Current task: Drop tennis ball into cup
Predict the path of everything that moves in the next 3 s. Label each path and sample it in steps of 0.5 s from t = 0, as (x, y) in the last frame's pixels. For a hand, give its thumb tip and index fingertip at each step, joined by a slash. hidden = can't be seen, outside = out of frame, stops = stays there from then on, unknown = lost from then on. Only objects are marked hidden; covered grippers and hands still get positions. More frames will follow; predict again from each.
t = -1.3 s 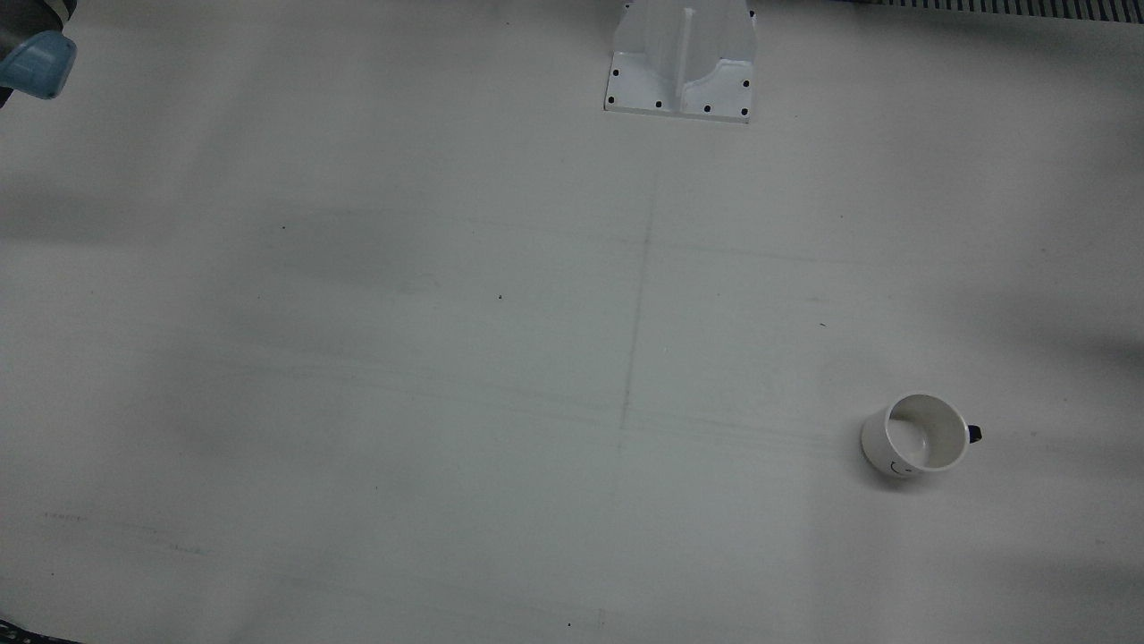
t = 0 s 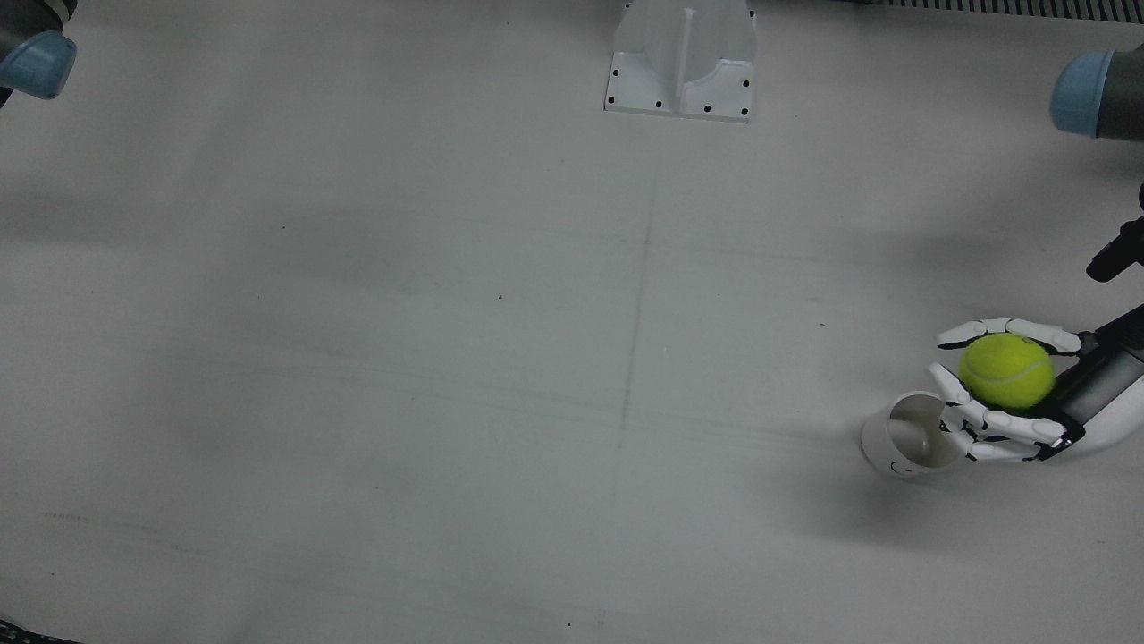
yellow tennis ball: (1006, 372) (971, 399) (935, 425) (911, 442) stops
five-fingered robot hand: (940, 342)/(933, 368) (946, 343)/(938, 426) (952, 344)/(944, 484) (956, 345)/(947, 521) outside outside outside

